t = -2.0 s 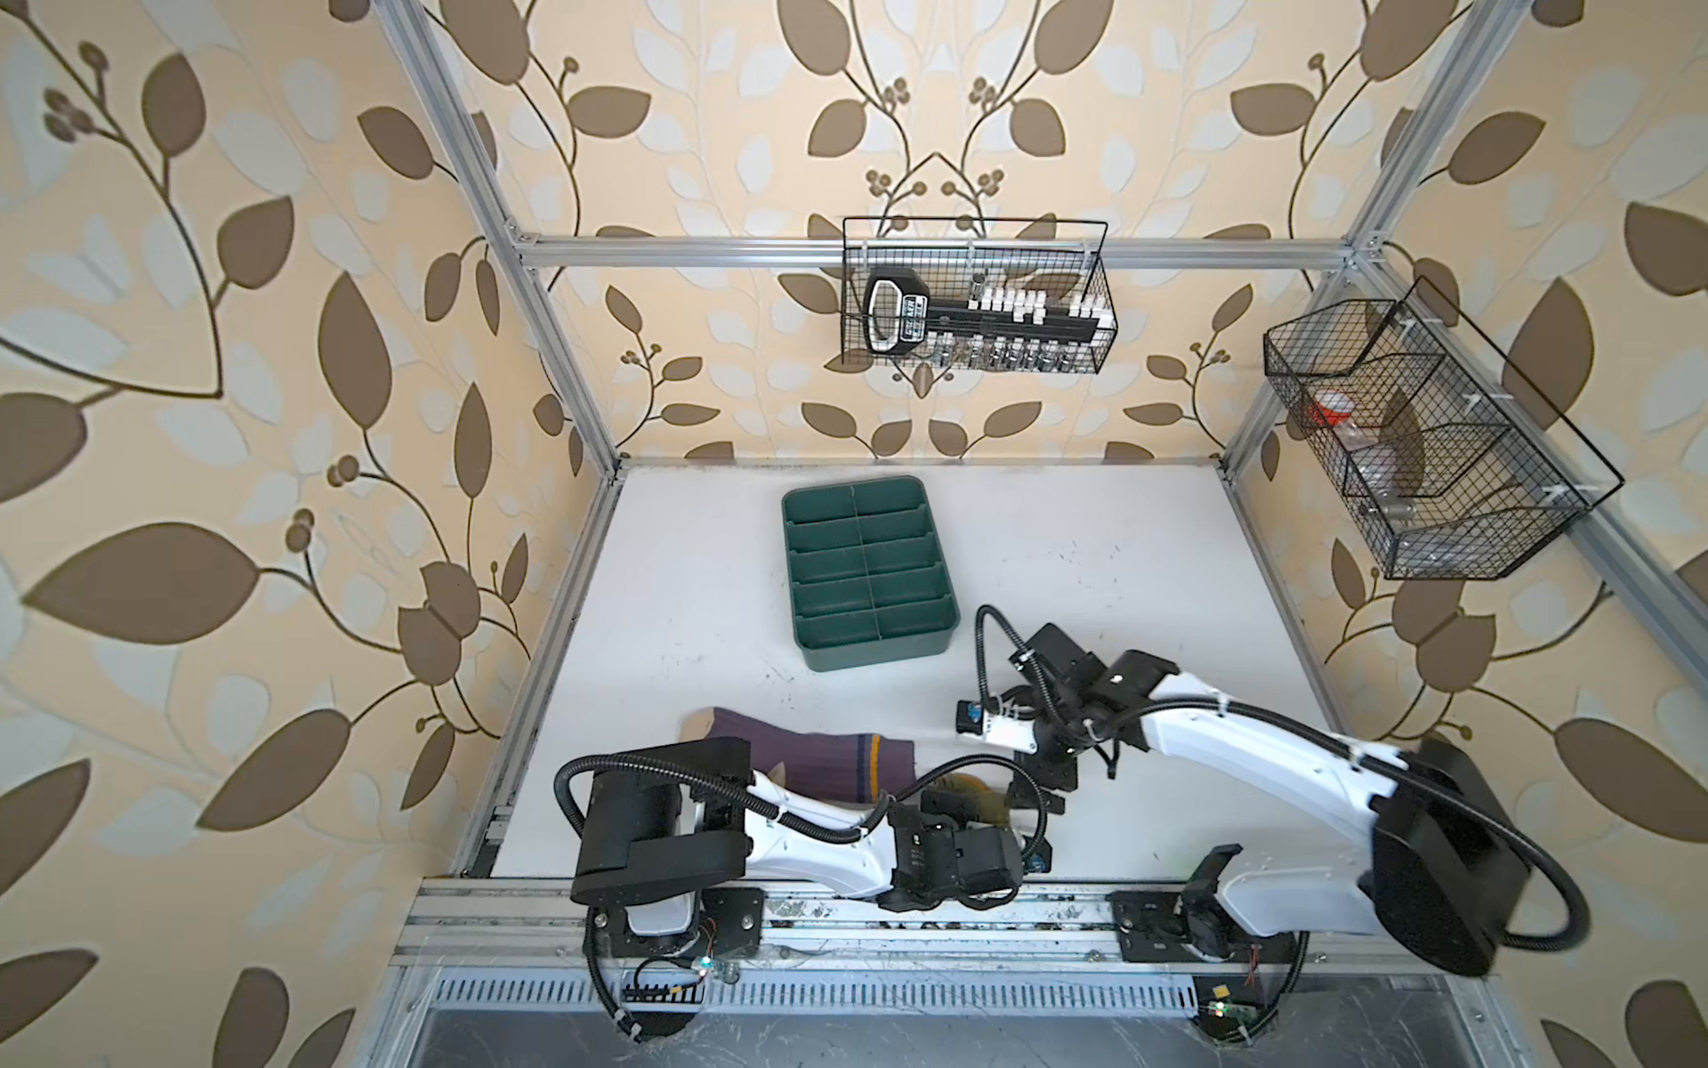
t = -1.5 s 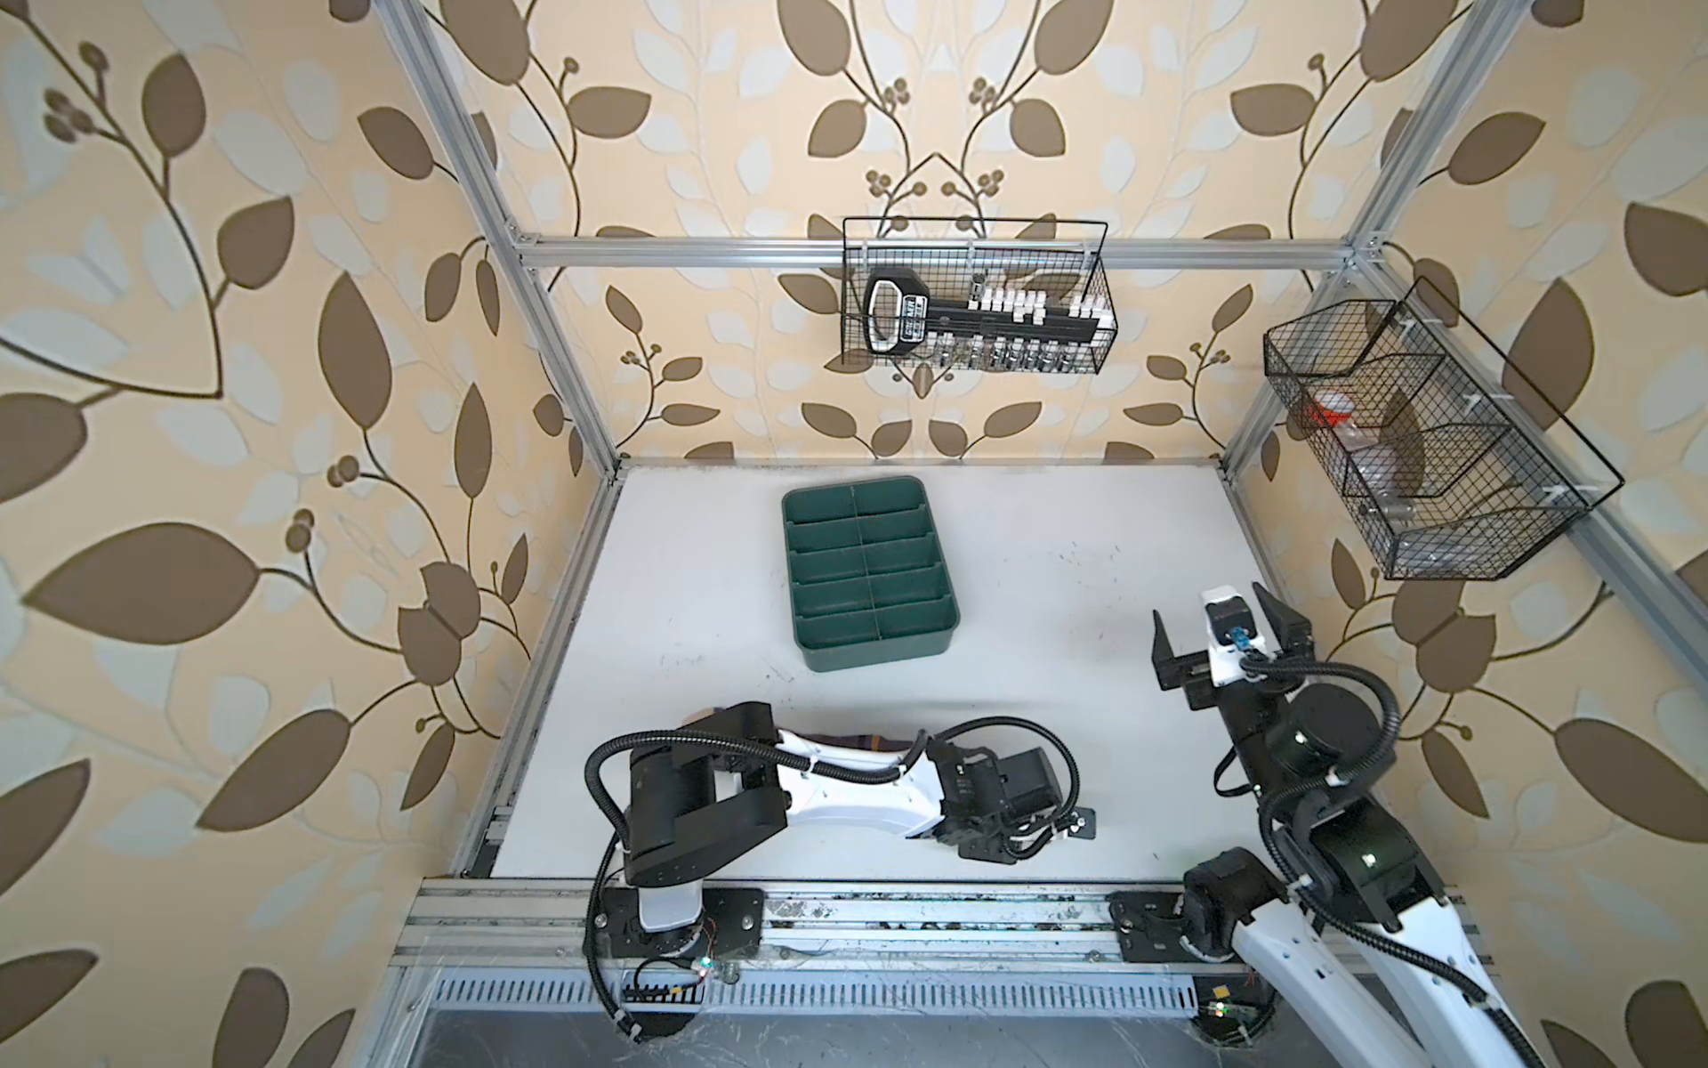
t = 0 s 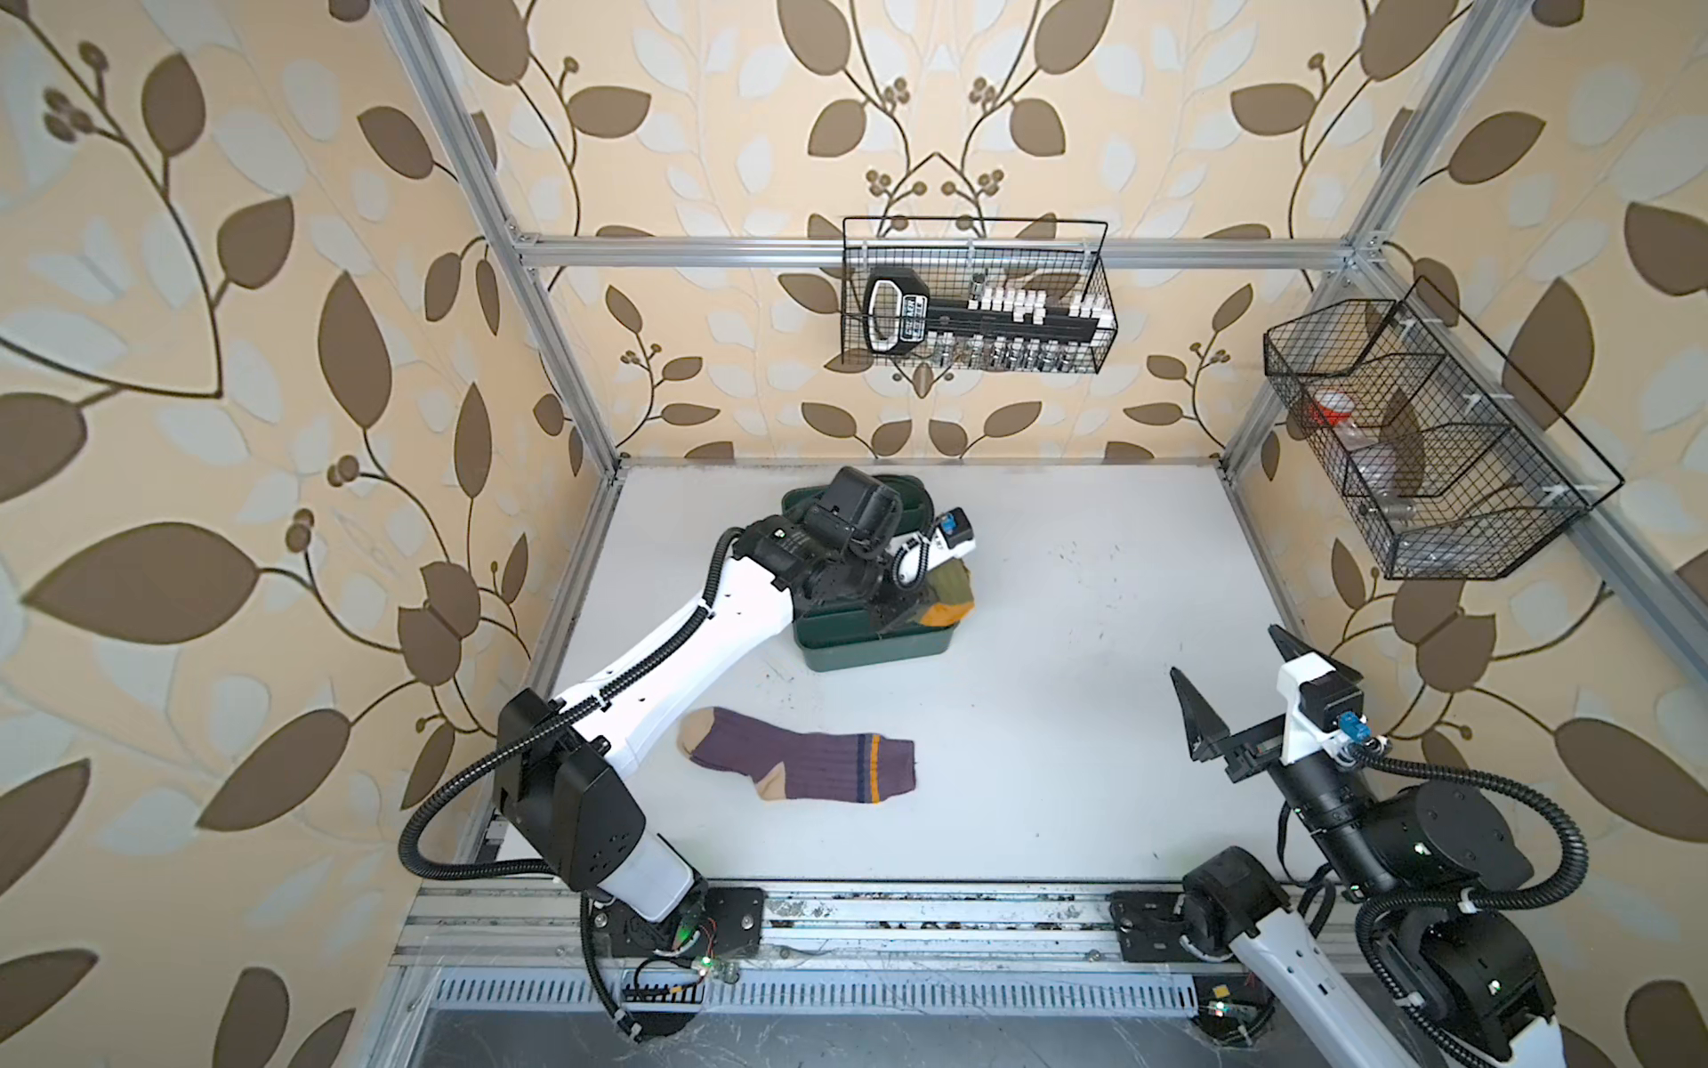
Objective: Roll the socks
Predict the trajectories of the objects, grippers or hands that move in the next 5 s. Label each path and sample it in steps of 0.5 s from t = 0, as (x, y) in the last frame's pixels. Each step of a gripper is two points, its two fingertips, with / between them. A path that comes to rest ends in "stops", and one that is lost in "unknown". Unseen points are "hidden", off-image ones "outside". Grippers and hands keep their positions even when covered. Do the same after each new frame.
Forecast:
olive green rolled sock: (942, 593) (920, 568) (912, 570) hidden (923, 590) (921, 611) stops
robot's left gripper: (929, 588)/(934, 599) (900, 549)/(906, 558) (893, 559)/(898, 569) (904, 581)/(909, 590) (923, 597)/(927, 607) (918, 622)/(921, 631) (919, 609)/(926, 633) (920, 608)/(925, 640) (911, 599)/(915, 638) (792, 440)/(864, 488) (704, 560)/(784, 554)
robot's right gripper: (1175, 668)/(1267, 629) (1146, 680)/(1227, 640) (1144, 682)/(1223, 642) (1140, 687)/(1217, 645) (1138, 690)/(1215, 648) (1141, 694)/(1217, 653) (1149, 694)/(1228, 655) (1152, 693)/(1231, 653) (1151, 694)/(1230, 653) (1128, 643)/(1199, 615) (1036, 566)/(1084, 566)

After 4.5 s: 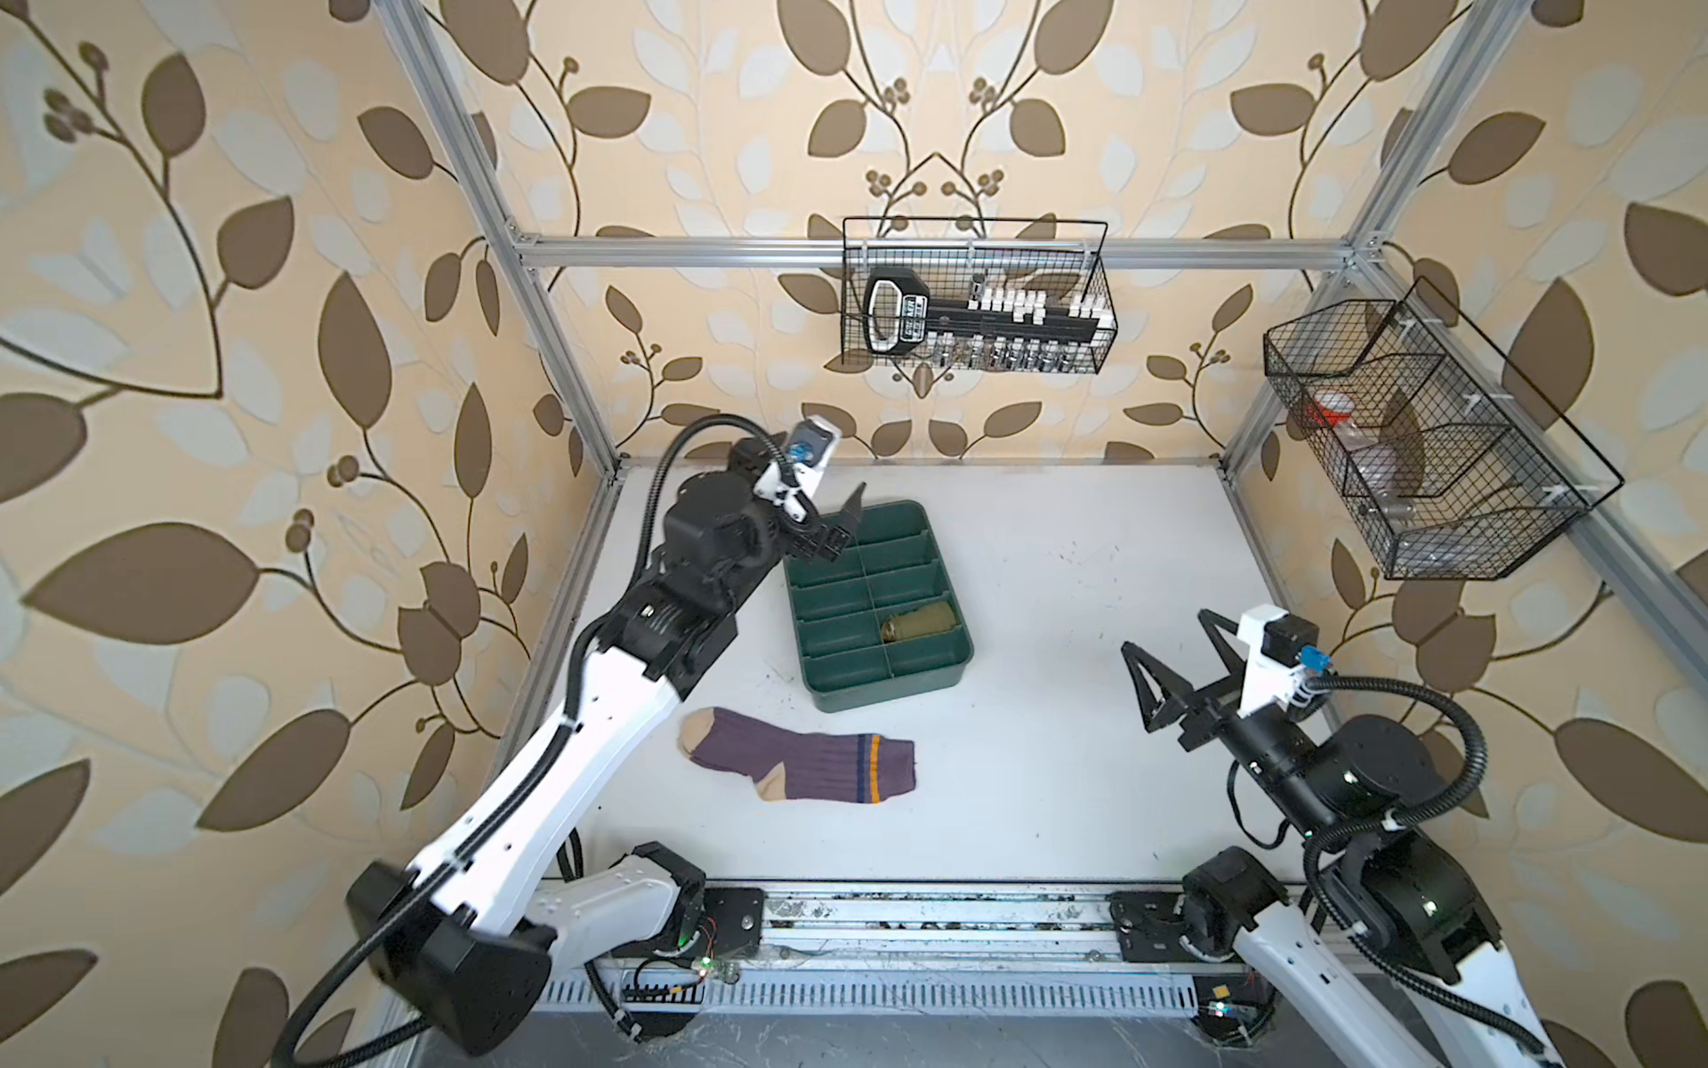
olive green rolled sock: (918, 622) (918, 622) (918, 622) (920, 622) (961, 624) (1081, 654) stops
purple striped sock: (798, 761) (798, 761) (798, 761) (798, 761) (798, 761) (798, 761) (798, 761) (798, 761) (806, 758) (835, 697) (881, 684)
green divided tray: (875, 603) (875, 603) (875, 603) (878, 603) (918, 604) (1043, 619) stops
robot's left gripper: (792, 440)/(864, 488) (704, 560)/(784, 554) (697, 628)/(771, 606) (686, 646)/(759, 620) (690, 651)/(762, 627) (679, 690)/(744, 655) (666, 753)/(709, 702) (707, 789)/(729, 753) (724, 753)/(734, 739) (800, 631)/(811, 627) (854, 603)/(903, 605)
robot's right gripper: (1128, 643)/(1199, 615) (1036, 566)/(1084, 566) (972, 558)/(1008, 560) (936, 571)/(952, 570) (985, 574)/(987, 574) (1120, 616)/(1129, 619) (1059, 552)/(1098, 548) (1046, 590)/(1085, 581) (1050, 595)/(1089, 586) (1057, 632)/(1096, 616) (1056, 661)/(1095, 640)

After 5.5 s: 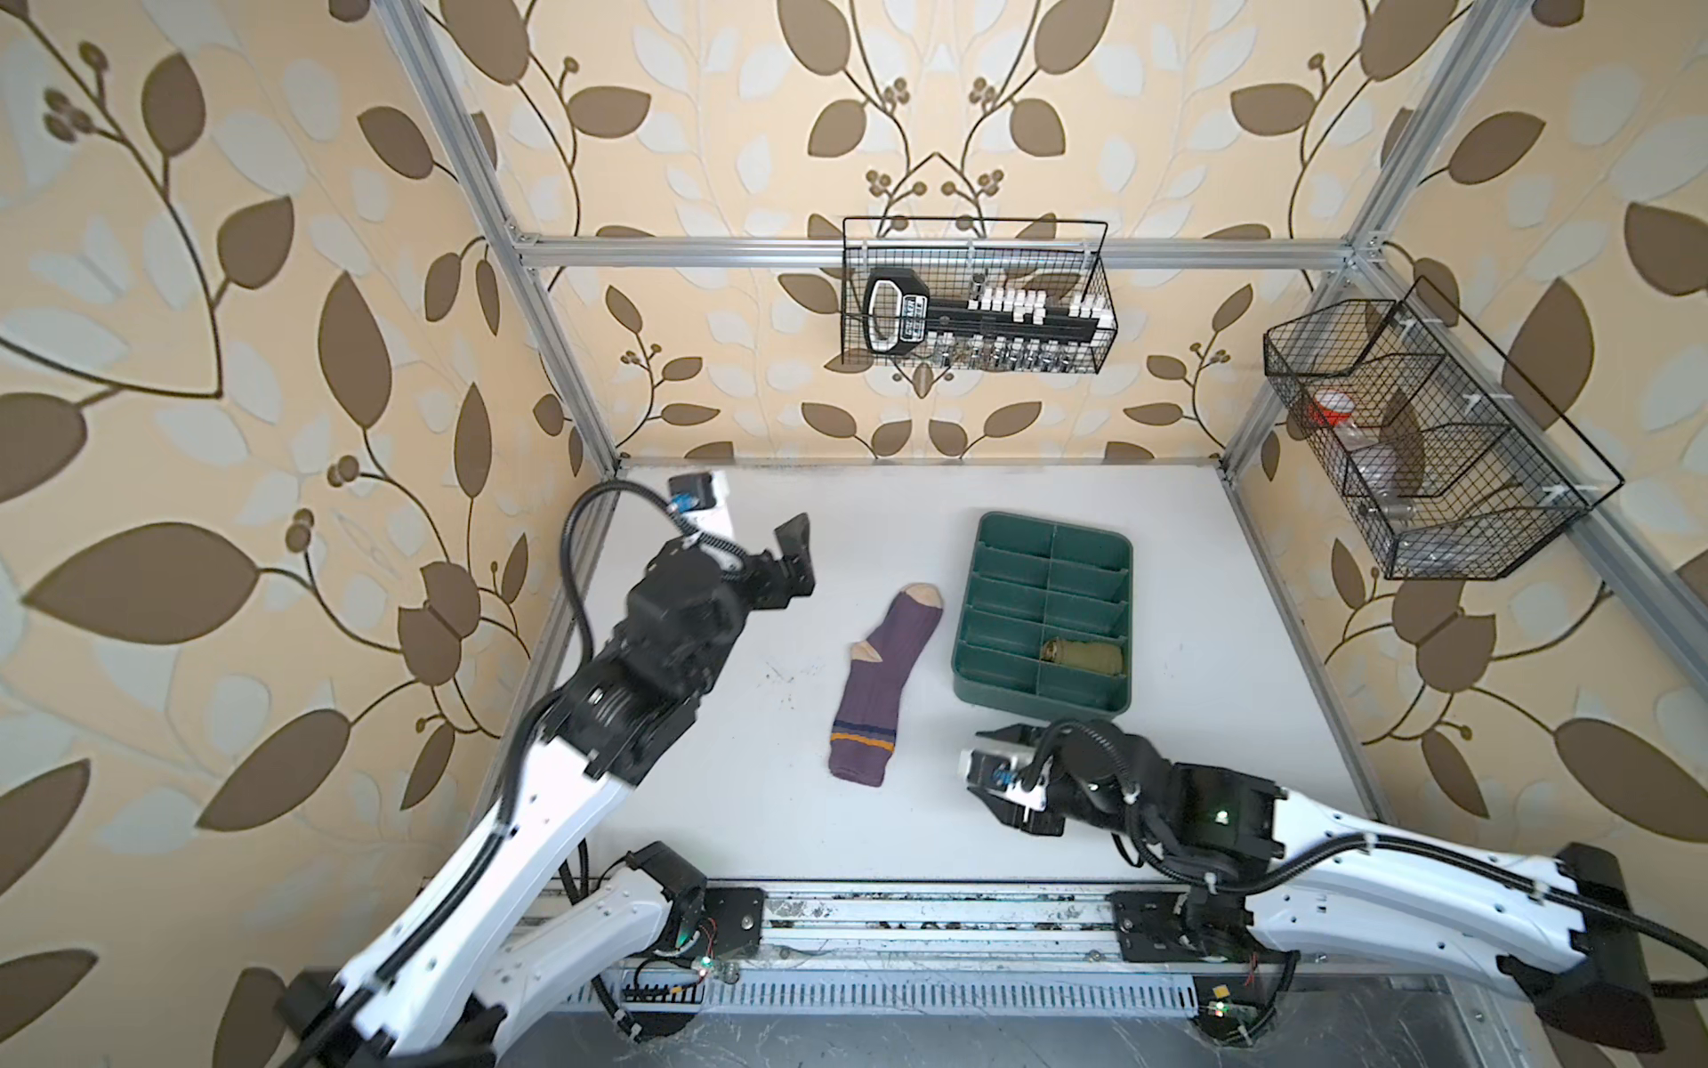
purple striped sock: (881, 684) (881, 684) (881, 684) (881, 684) (894, 700) (897, 700) (897, 700) (896, 701) (896, 707) (903, 714) (907, 718)
robot's left gripper: (729, 526)/(809, 520) (677, 614)/(762, 641) (712, 618)/(788, 655) (761, 629)/(817, 684) (814, 705)/(818, 775) (868, 775)/(845, 830) (892, 776)/(878, 815) (894, 787)/(892, 794) (887, 797)/(887, 801) (926, 789)/(926, 794) (927, 812)/(929, 816)
robot's right gripper: (972, 783)/(982, 733) (885, 805)/(876, 767) (876, 794)/(870, 764) (882, 781)/(882, 779) (918, 799)/(918, 796) (922, 794)/(922, 791) (922, 794)/(922, 792) (923, 795)/(923, 793) (930, 780)/(930, 739) (1068, 614)/(1122, 575) (1089, 622)/(1144, 580)

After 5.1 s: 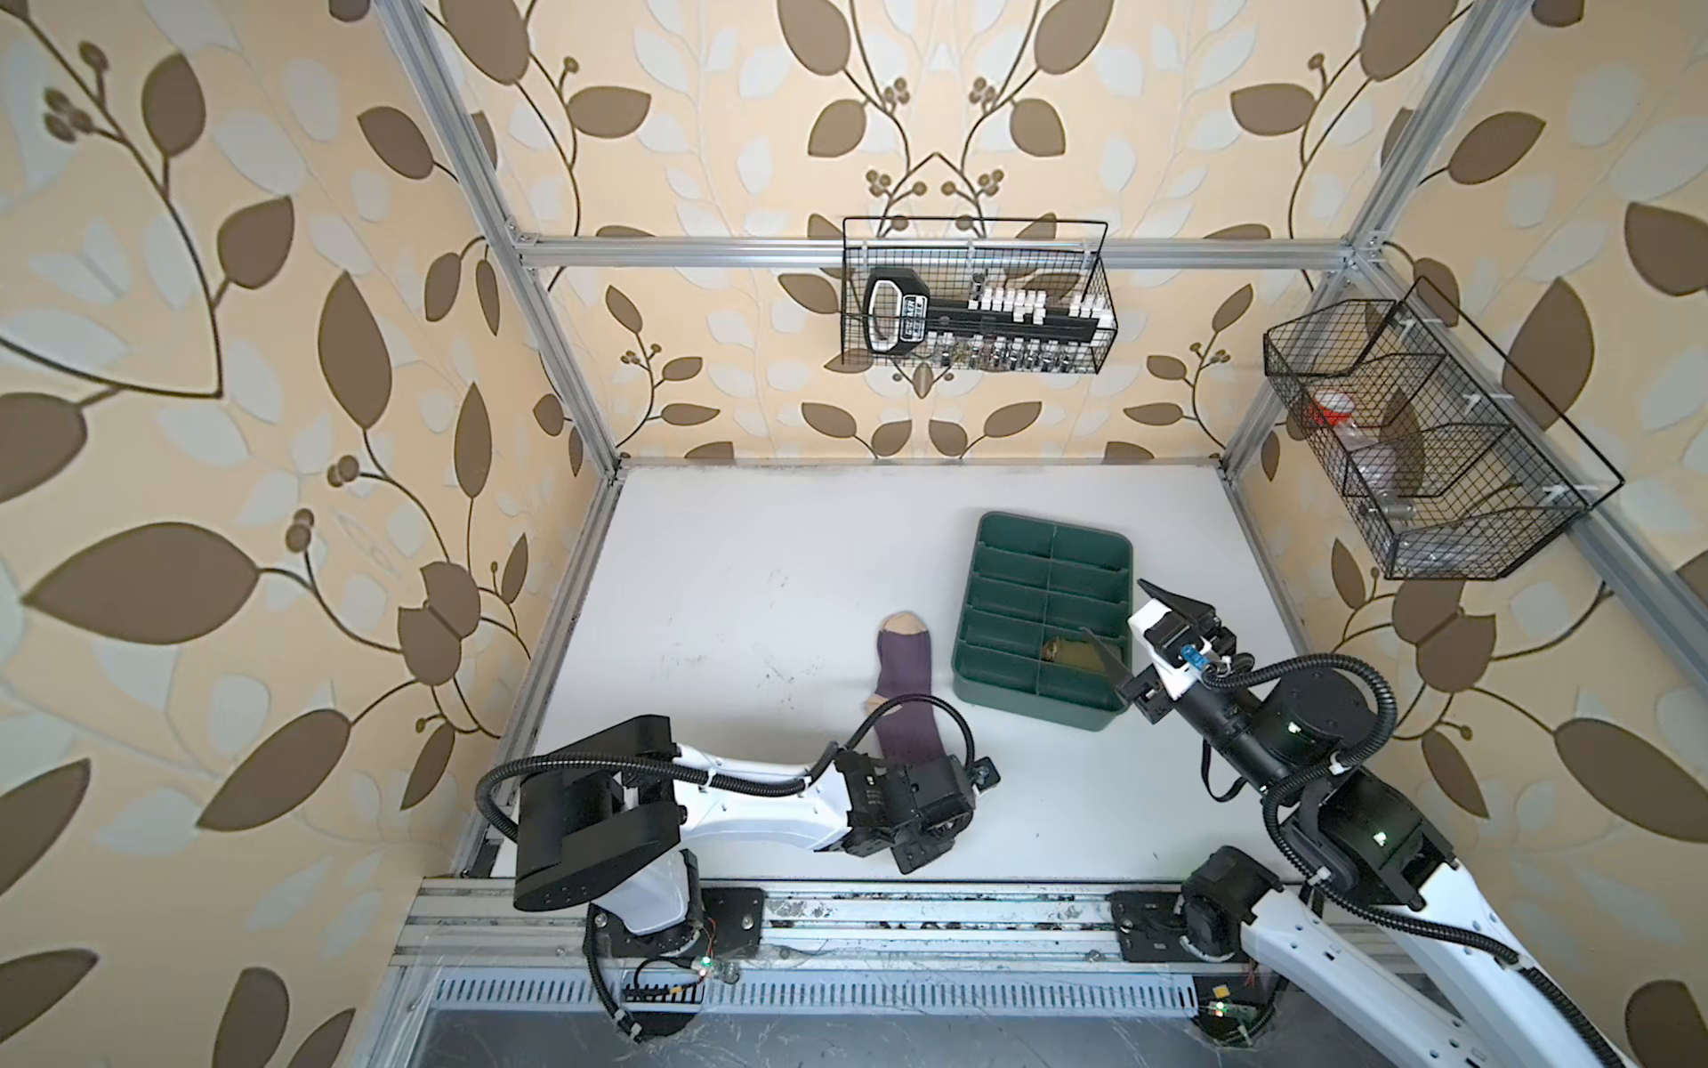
robot's left gripper: (929, 818)/(931, 821) (944, 830)/(946, 833) (956, 843)/(958, 845) (947, 847)/(949, 849) (922, 838)/(934, 851) (845, 708)/(884, 738) (821, 667)/(838, 717) (878, 771)/(864, 814) (886, 789)/(875, 828) (879, 764)/(877, 792) (889, 783)/(889, 786)
robot's right gripper: (1086, 629)/(1138, 584) (1034, 775)/(1040, 713) (1001, 852)/(974, 809) (969, 839)/(955, 818) (953, 847)/(952, 844) (944, 834)/(943, 831) (919, 803)/(918, 801) (915, 786)/(915, 785) stops

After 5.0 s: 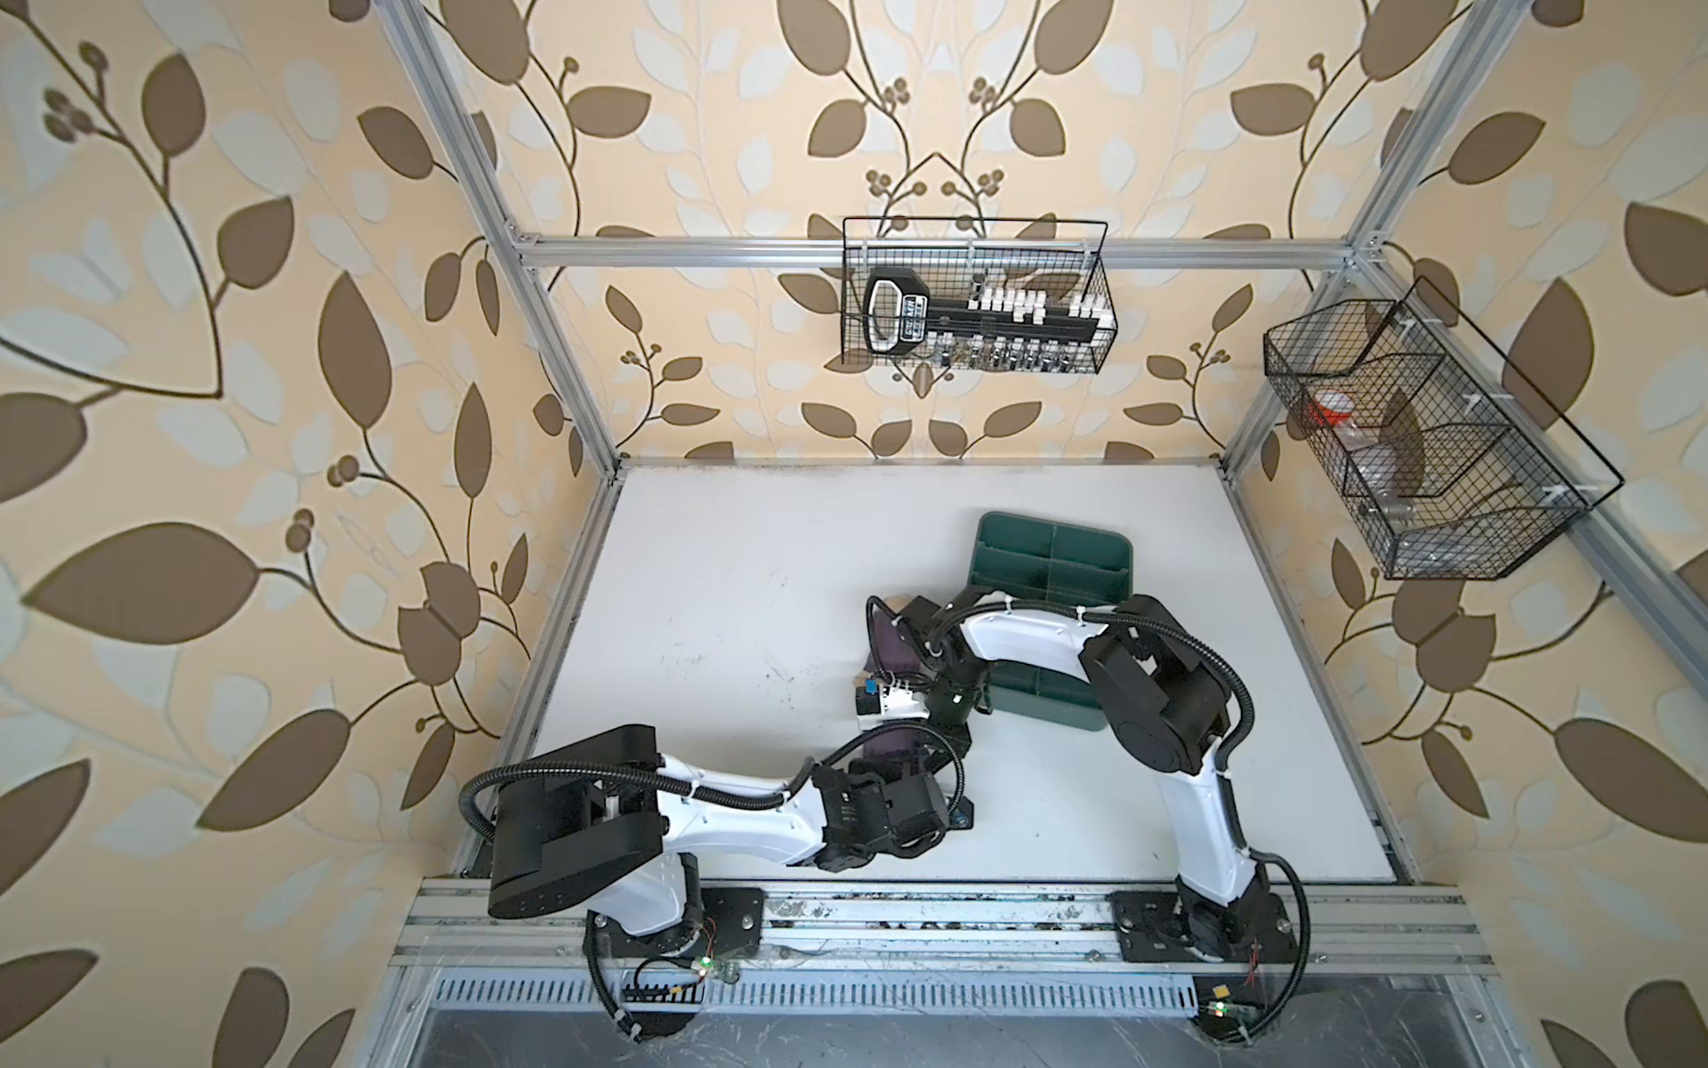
purple striped sock: (891, 710) (898, 720) (906, 736) (917, 755) (925, 765) (926, 766) (923, 765) (918, 764) (900, 754) (880, 742) (883, 742)
robot's left gripper: (889, 782)/(889, 786) (881, 803)/(881, 807) (920, 823)/(921, 827) (957, 849)/(960, 852) (978, 858)/(980, 861) (980, 860)/(981, 863) (980, 861)/(982, 863) (935, 795)/(962, 835) (757, 638)/(818, 680) (852, 704)/(854, 770) (866, 787)/(846, 842)
robot's right gripper: (915, 780)/(915, 776) (945, 719)/(947, 674) (1046, 671)/(1075, 621) (1041, 782)/(1041, 734) (1032, 864)/(1007, 828) (1002, 862)/(975, 827) (988, 843)/(980, 832) (976, 837)/(973, 833) (939, 847)/(937, 842) (882, 826)/(882, 822) (883, 829)/(883, 826)

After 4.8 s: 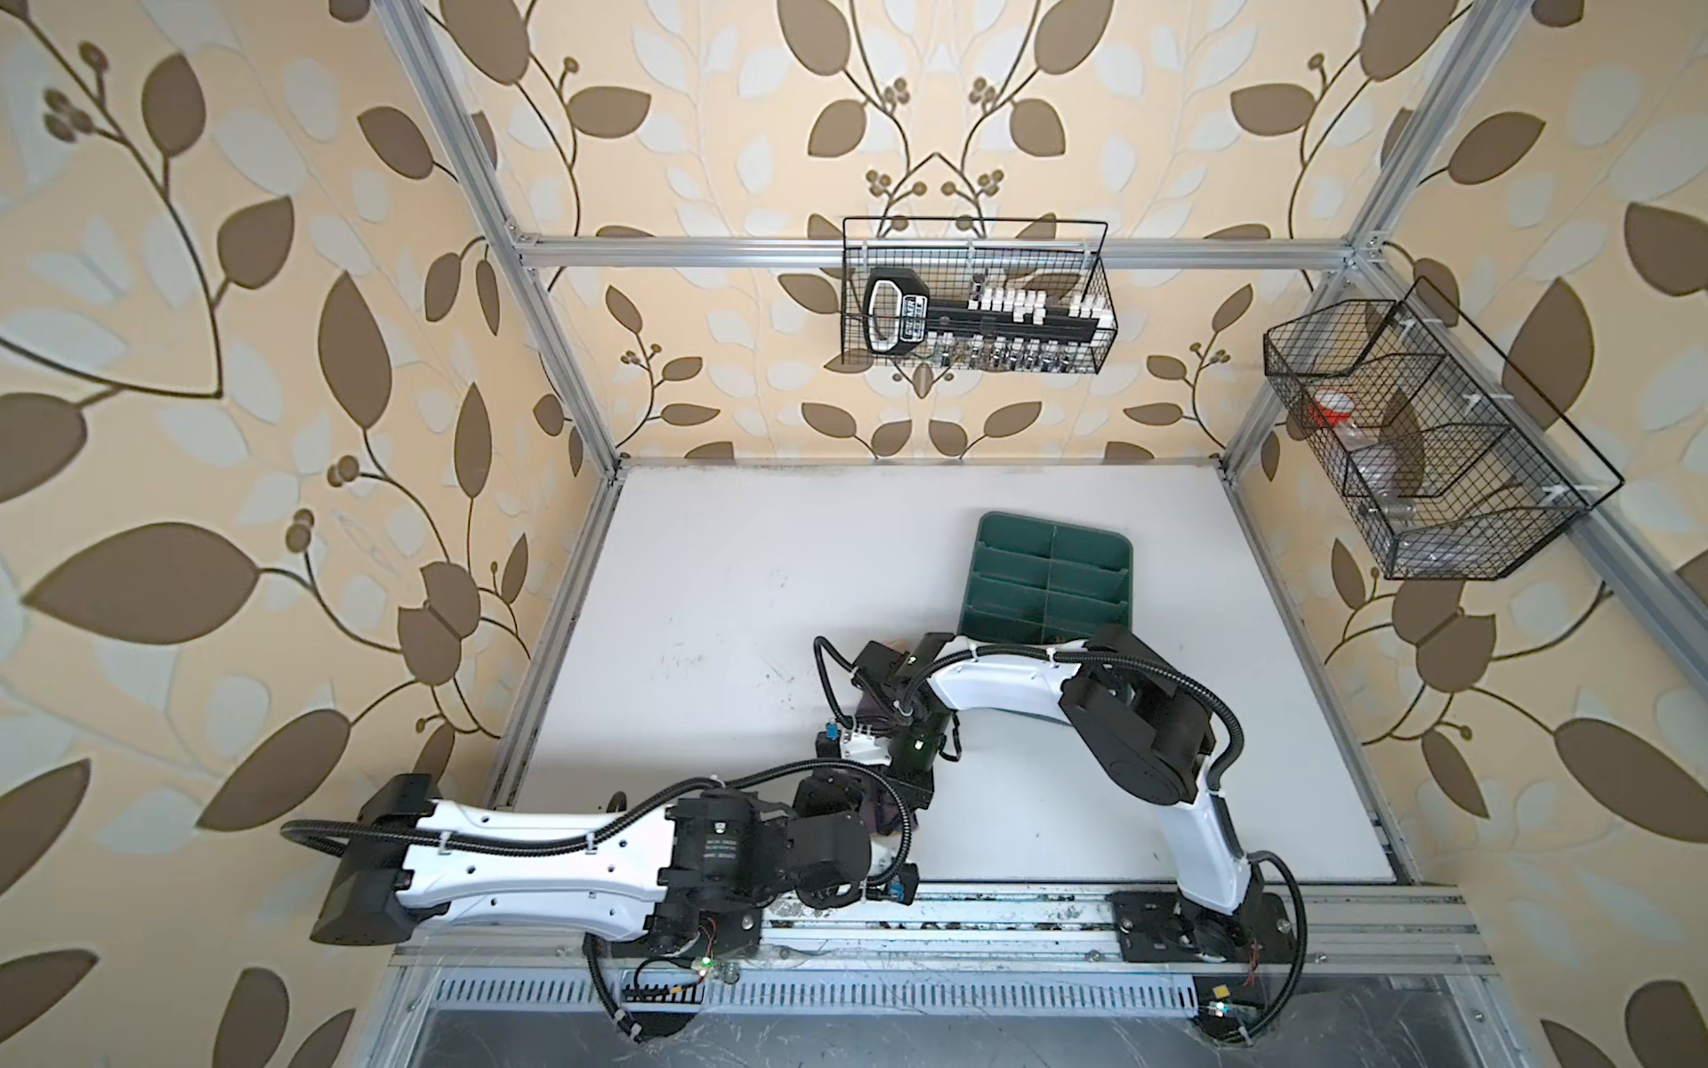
purple striped sock: (883, 742) (883, 742) (894, 745) (921, 740) (926, 716) (926, 710) (926, 712) (926, 713) (924, 717) (923, 721) (918, 740)
robot's left gripper: (862, 780)/(843, 837) (863, 793)/(854, 834) (868, 809)/(867, 813) (908, 814)/(906, 818) (922, 789)/(922, 793) (906, 786)/(906, 791) (907, 795)/(907, 799) (908, 794)/(908, 798) (903, 799)/(903, 803) (902, 803)/(903, 807) (898, 702)/(915, 759)
robot's right gripper: (883, 829)/(883, 826) (884, 829)/(884, 826) (897, 832)/(897, 804) (964, 658)/(997, 585) (1042, 717)/(1082, 641) (1044, 833)/(1031, 775) (963, 875)/(946, 817) (931, 828)/(930, 776) (920, 813)/(919, 777) (924, 794)/(923, 790) (926, 818)/(924, 814)

